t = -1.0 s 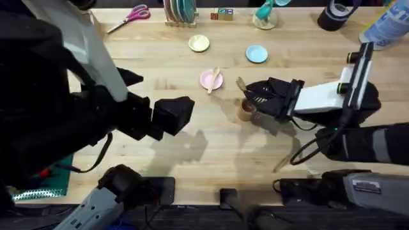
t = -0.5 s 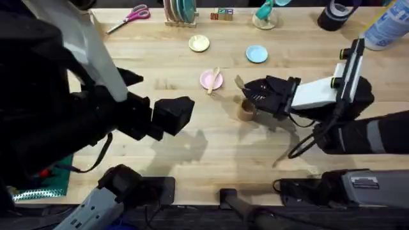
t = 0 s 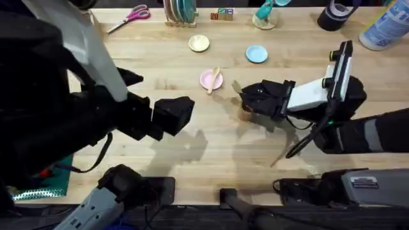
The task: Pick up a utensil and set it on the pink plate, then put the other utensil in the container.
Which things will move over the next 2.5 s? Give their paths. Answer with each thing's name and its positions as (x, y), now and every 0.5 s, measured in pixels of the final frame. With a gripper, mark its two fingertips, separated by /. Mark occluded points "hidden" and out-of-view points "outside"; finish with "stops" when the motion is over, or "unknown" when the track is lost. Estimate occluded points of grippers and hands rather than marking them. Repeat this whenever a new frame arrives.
right gripper: (242, 89)/(239, 94) (242, 90)/(240, 95) (243, 86)/(238, 99) (249, 70)/(236, 101) (254, 61)/(239, 89) (259, 54)/(243, 76)

